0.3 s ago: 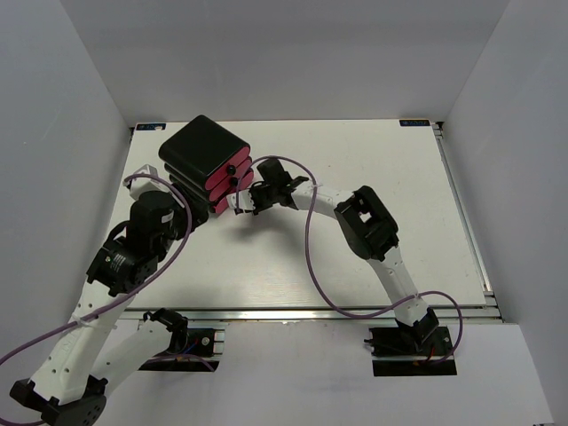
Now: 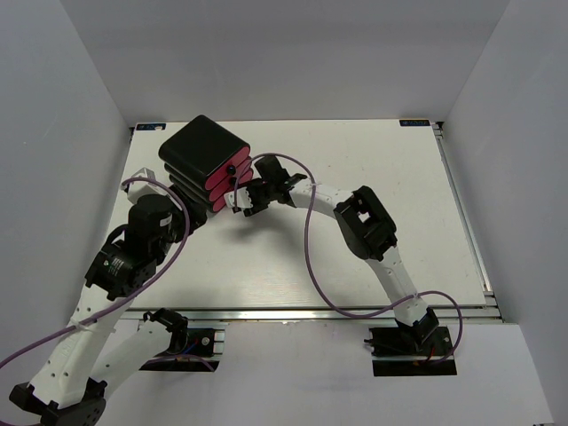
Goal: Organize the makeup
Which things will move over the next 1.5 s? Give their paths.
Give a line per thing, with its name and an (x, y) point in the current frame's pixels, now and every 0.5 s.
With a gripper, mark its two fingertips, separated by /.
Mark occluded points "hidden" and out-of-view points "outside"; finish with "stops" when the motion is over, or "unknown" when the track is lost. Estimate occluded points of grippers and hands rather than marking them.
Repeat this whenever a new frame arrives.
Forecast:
robot's left gripper: (184, 217)/(204, 205) (193, 213)/(197, 211) (216, 204)/(241, 196) (237, 189)/(260, 186)
robot's right gripper: (246, 207)/(242, 194) (254, 214)/(250, 201) (294, 180)/(308, 158) (337, 158)/(361, 146)

